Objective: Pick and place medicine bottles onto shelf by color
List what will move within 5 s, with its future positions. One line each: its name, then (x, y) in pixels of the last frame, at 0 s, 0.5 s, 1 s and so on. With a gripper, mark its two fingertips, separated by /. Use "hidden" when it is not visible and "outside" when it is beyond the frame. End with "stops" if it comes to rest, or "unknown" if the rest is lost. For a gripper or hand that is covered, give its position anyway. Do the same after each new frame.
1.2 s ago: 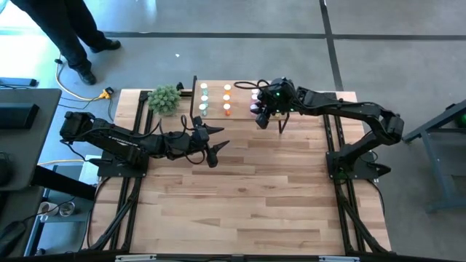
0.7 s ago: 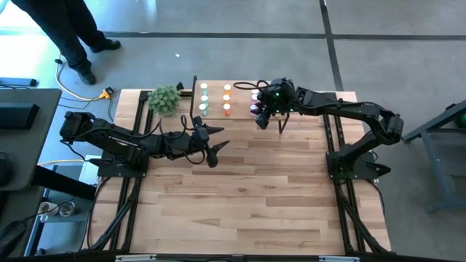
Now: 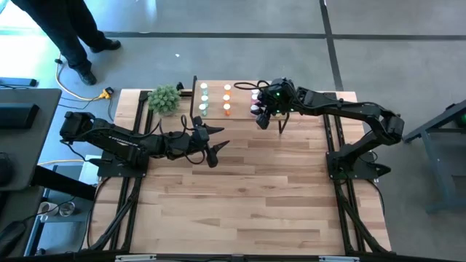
robot's left gripper: (224, 130)/(229, 141) (218, 127)/(223, 138) (199, 129)/(201, 141) (195, 138)/(197, 150) (194, 144)/(195, 155) (189, 144)/(190, 155) (183, 143)/(183, 154) stops
robot's right gripper: (251, 112)/(254, 106) (255, 105)/(258, 99) (268, 119)/(270, 112) (275, 139)/(276, 132) (279, 147)/(279, 140) (279, 155)/(279, 148) (283, 158)/(283, 151) (286, 160)/(286, 153) stops

